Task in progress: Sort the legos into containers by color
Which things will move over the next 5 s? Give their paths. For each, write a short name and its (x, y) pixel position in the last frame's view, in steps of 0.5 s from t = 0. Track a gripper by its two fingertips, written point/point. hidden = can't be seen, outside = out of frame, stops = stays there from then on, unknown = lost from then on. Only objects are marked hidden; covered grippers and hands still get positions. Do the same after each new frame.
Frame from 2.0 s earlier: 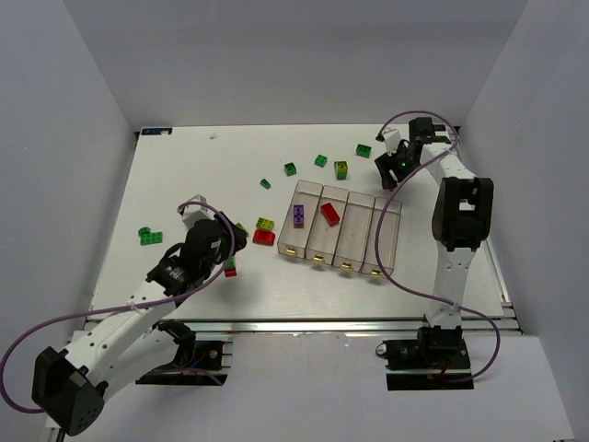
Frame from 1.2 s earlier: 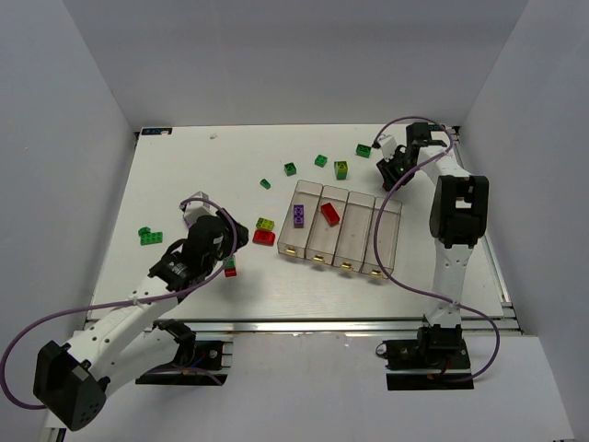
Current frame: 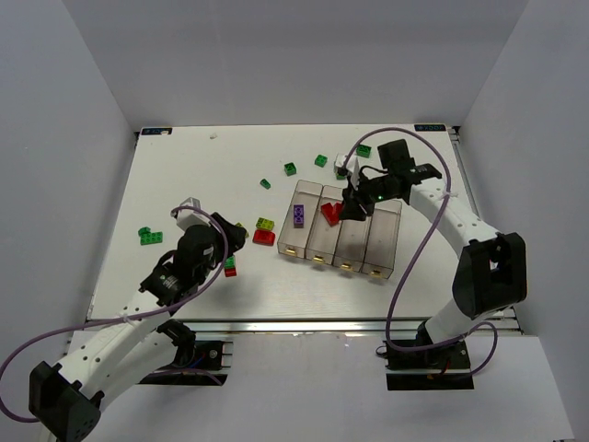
small red brick: (341, 210) (327, 225) (322, 232) stops
wide red brick: (264, 238) (264, 238) (264, 238) (264, 238) (264, 238) (265, 238) (265, 238) (257, 237) (252, 227) (288, 202) (330, 224)
robot's left gripper: (229, 237)/(244, 229) (230, 239)/(246, 230) (241, 237)/(253, 229) (253, 236)/(268, 223) (258, 245)/(272, 232) (262, 243)/(277, 230) (257, 245)/(272, 233) (250, 243)/(259, 237) (251, 225)/(261, 220) (299, 216)/(309, 215) (326, 225)/(337, 226)
robot's right gripper: (339, 216)/(341, 207) (327, 230)/(329, 221) (325, 229)/(330, 213) (331, 204)/(336, 195) (337, 203)/(342, 194) (338, 206)/(343, 197) (338, 206)/(344, 197) (339, 206)/(344, 197) (339, 205)/(342, 199) (349, 193)/(349, 193) (359, 188)/(359, 188)

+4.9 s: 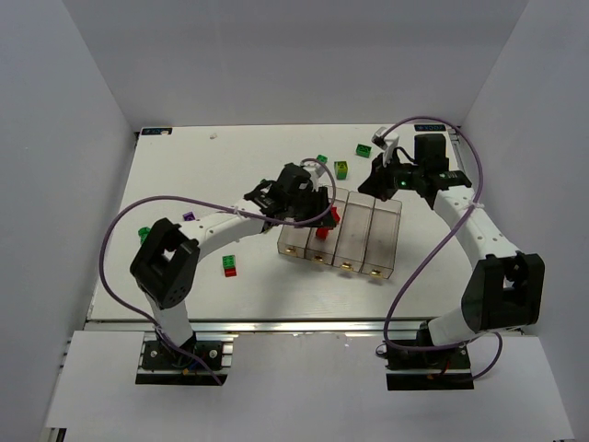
wide red brick: (331, 218) (324, 242) stops
rounded red brick: (230, 268) (230, 268) (230, 268) (230, 268) (231, 268) (232, 267) (247, 254) (262, 242) (277, 234) (284, 231) (284, 232)
square green brick: (229, 262) (229, 262) (229, 262) (229, 262) (230, 262) (231, 262) (245, 250) (258, 239) (270, 234) (275, 232) (275, 233)
robot's left gripper: (325, 223)/(335, 224) (319, 227)/(335, 228) (277, 226)/(278, 226) (212, 261)/(232, 251) (215, 261)/(234, 255) (222, 261)/(236, 257) (227, 260)/(237, 258) (256, 236)/(263, 234) (274, 230)/(277, 230) stops
robot's right gripper: (358, 188)/(358, 188) (358, 189)/(359, 189) (338, 218)/(340, 212) (320, 232)/(322, 225) (320, 233)/(323, 225) (320, 233)/(324, 226) (316, 241)/(323, 222) (298, 229)/(303, 221) (288, 230)/(287, 224) (283, 236)/(280, 231) (282, 238)/(279, 236)

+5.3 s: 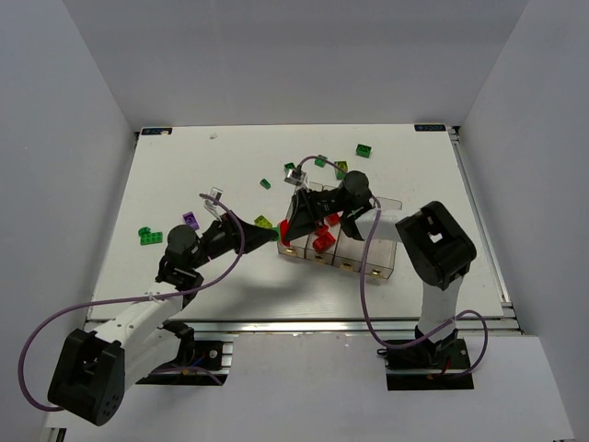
rounded red brick: (284, 233) (287, 223) (303, 212) (327, 223) (333, 233) stops
square green brick: (275, 234) (276, 234) (275, 229) (284, 225) (315, 222) (355, 216) (357, 217) stops
robot's left gripper: (275, 233)/(278, 233) (275, 232)/(278, 232) (273, 228)/(277, 229) (275, 222)/(279, 222) (292, 224)/(297, 224) (337, 215)/(344, 217) (357, 215)/(365, 217) (350, 211)/(360, 214) (349, 206)/(363, 210) (311, 216)/(333, 219) (271, 221)/(296, 218)
robot's right gripper: (281, 238)/(279, 240) (285, 238)/(282, 237) (294, 210)/(298, 205) (323, 223)/(330, 217) (325, 227)/(343, 212) (392, 168)/(392, 168) (388, 178)/(393, 177) (388, 180)/(394, 178) (387, 181)/(394, 179) (366, 158)/(383, 143) (363, 158)/(378, 140)

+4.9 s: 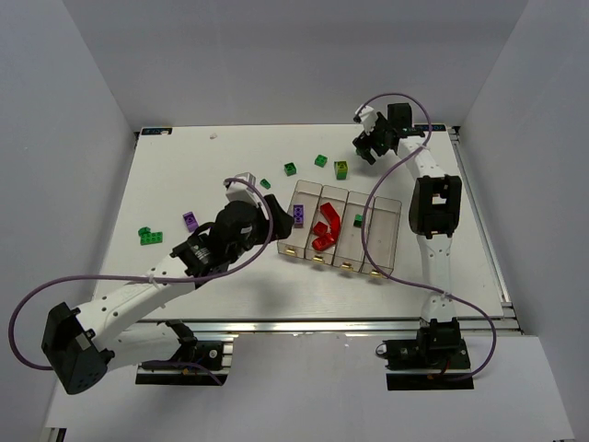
rectangular green brick: (364, 150) (364, 150) (361, 153) (358, 157) (357, 178) (355, 208) (355, 221) (354, 227) stops
robot's left gripper: (267, 222)/(292, 218) (265, 225)/(290, 219) (264, 225)/(290, 220) (262, 220)/(288, 214) (253, 218)/(279, 210) (254, 220)/(280, 211) (252, 221)/(278, 212) (254, 200)/(255, 200) (263, 181)/(278, 174) (255, 192)/(271, 186) (257, 188)/(271, 182)
robot's right gripper: (363, 157)/(378, 139) (359, 156)/(372, 141) (357, 157)/(363, 150) (356, 170)/(362, 164) (357, 169)/(362, 163) (353, 217)/(358, 211) (352, 221)/(361, 209) (350, 210)/(364, 192) (350, 203)/(355, 195) stops

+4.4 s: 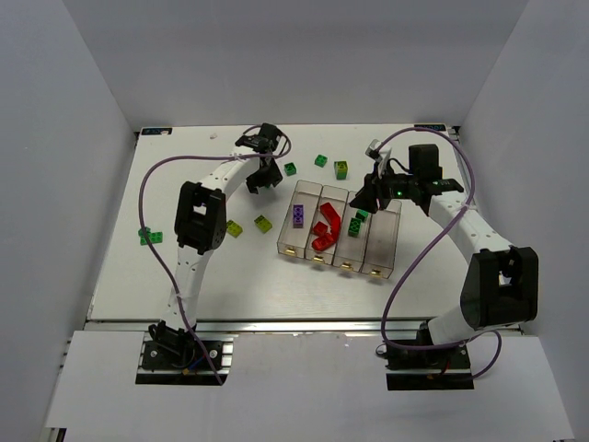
tiny green brick: (265, 184) (265, 184) (265, 184) (264, 186) (287, 190) (334, 215) (354, 221) (343, 255) (341, 262) stops
robot's left gripper: (256, 192)/(272, 185) (256, 190)/(271, 184) (258, 186)/(269, 181) (262, 184)/(265, 182) (279, 182)/(283, 181) (340, 217)/(343, 217) (352, 220)/(356, 221) (346, 220)/(359, 221) (297, 214)/(320, 214) (259, 230)/(283, 225) (255, 231)/(279, 223)
robot's right gripper: (350, 203)/(356, 195) (350, 203)/(356, 195) (350, 203)/(356, 195) (350, 203)/(356, 195) (355, 199)/(356, 197) (375, 186)/(375, 186) (377, 187)/(378, 186) (374, 190)/(377, 187) (338, 167)/(358, 161) (330, 165)/(350, 159) (334, 166)/(351, 162)

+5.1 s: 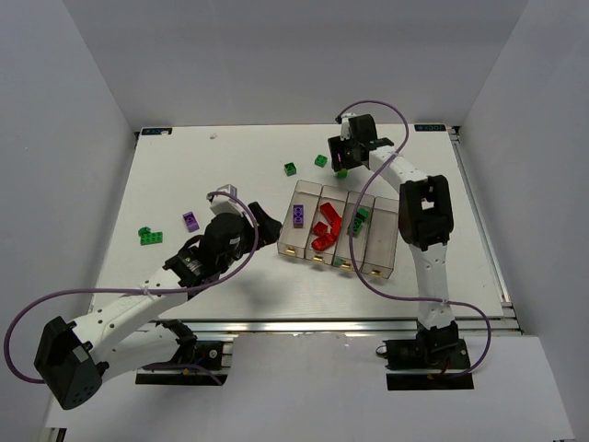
flat green plate: (341, 172) (337, 182) (332, 192) (328, 201) (329, 206) (329, 212) (328, 212) (324, 212) (314, 216) (332, 226) (351, 235)
lime and green brick: (341, 168) (339, 178) (337, 187) (336, 196) (337, 199) (334, 203) (334, 203) (335, 199) (344, 182) (358, 168) (373, 154)
robot's left gripper: (255, 231)/(279, 223) (254, 229)/(279, 220) (279, 212)/(300, 209) (307, 202)/(323, 206) (309, 194)/(322, 198) (312, 198)/(322, 200) (320, 202)/(323, 202) (310, 201)/(312, 201) (305, 205)/(307, 205) (343, 206)/(349, 204) (346, 229)/(357, 228)
robot's right gripper: (334, 167)/(350, 162) (336, 171)/(346, 168) (347, 151)/(353, 149) (334, 199)/(332, 197) (330, 203)/(328, 204) (328, 205)/(325, 206) (328, 206)/(325, 206) (331, 199)/(328, 198) (334, 176)/(331, 172) (348, 148)/(353, 142) (368, 155)/(374, 151)

